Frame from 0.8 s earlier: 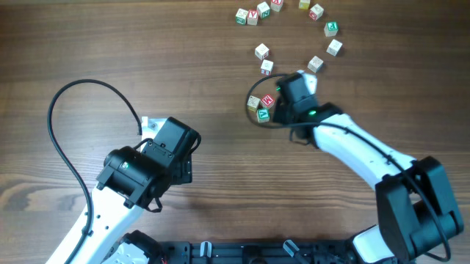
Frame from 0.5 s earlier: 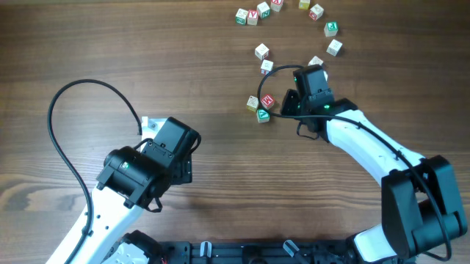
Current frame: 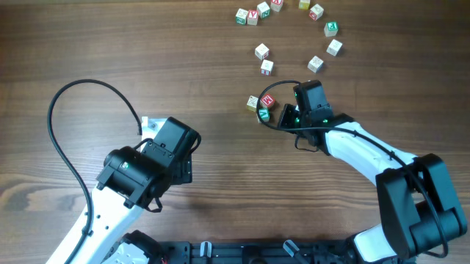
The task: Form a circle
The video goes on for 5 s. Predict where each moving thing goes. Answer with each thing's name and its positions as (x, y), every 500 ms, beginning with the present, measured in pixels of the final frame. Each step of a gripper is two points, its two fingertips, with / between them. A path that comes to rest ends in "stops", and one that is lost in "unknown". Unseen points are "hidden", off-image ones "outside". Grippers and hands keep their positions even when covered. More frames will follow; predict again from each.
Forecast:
right gripper: (286, 117)/(289, 114) (273, 120)/(275, 117) (270, 120)/(272, 117) (269, 123)/(272, 119) (285, 114)/(288, 111) (292, 103)/(296, 100) (300, 90)/(311, 87) (316, 80)/(344, 78) (342, 101)/(384, 100) (366, 121)/(419, 121) (359, 128)/(401, 133)

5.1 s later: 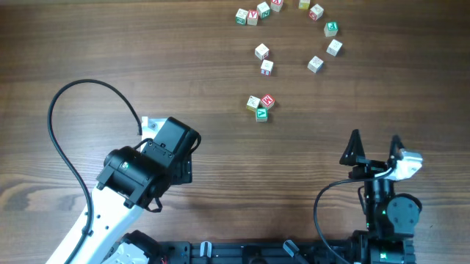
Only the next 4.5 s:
left gripper: (151, 153)/(184, 160) (151, 153)/(184, 160) (134, 107)/(184, 105) (126, 135)/(167, 126) (120, 146)/(157, 134) (117, 145)/(153, 133) stops

